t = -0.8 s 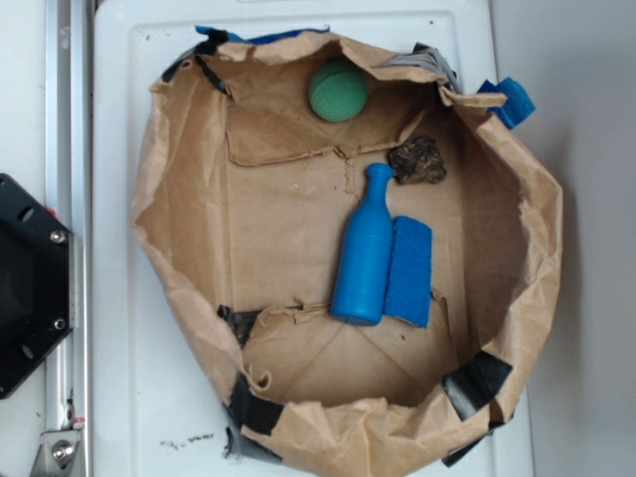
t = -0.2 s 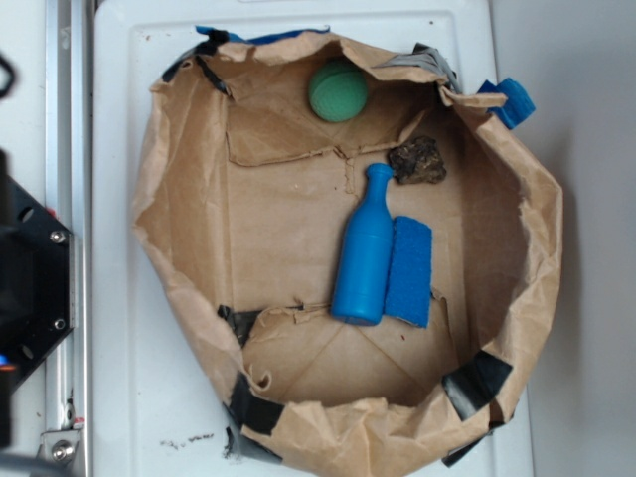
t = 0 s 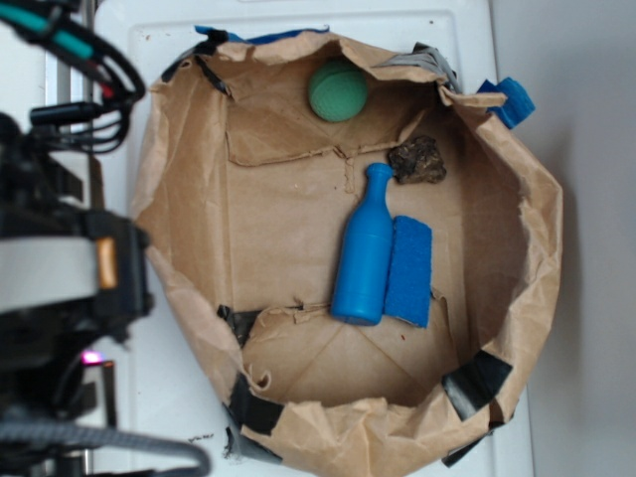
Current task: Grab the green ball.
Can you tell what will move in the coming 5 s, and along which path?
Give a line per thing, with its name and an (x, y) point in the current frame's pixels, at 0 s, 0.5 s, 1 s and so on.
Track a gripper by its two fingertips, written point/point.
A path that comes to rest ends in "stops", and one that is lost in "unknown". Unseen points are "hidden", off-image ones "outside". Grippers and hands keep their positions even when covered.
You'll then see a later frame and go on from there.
black robot gripper: (70, 234)/(70, 333) (184, 175)/(175, 274) (266, 143)/(252, 242) (297, 154)/(284, 249) (328, 165)/(317, 257) (353, 174)/(343, 263) (369, 151)/(357, 237) (349, 128)/(337, 209) (337, 84)/(325, 161) (332, 62)/(317, 135) (333, 62)/(312, 132)

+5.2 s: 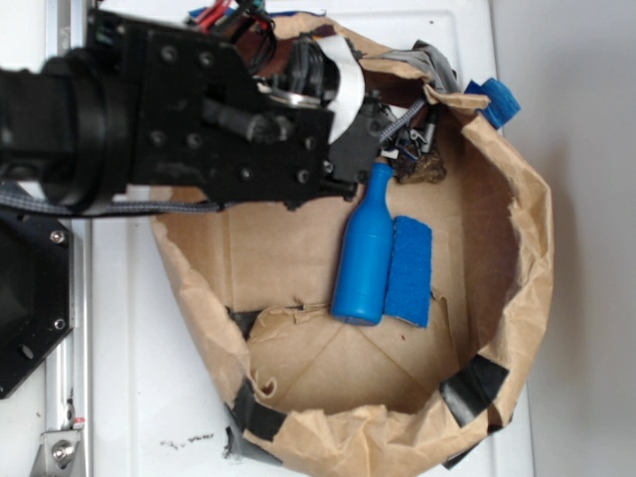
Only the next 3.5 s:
green ball: hidden hidden hidden hidden hidden hidden (351, 112) (309, 166)
blue plastic bottle: (365, 252) (365, 252) (365, 252) (361, 254) (354, 256) stops
brown rock: (417, 161) (417, 161) (417, 161) (417, 167) (415, 174) (413, 178) (410, 185) (410, 185)
black robot gripper: (338, 65)/(314, 132) (343, 65)/(319, 132) (348, 68)/(323, 130) (350, 72)/(327, 131) (351, 79)/(331, 134) (353, 83)/(334, 136) (358, 83)/(340, 141) (314, 131)/(300, 200)

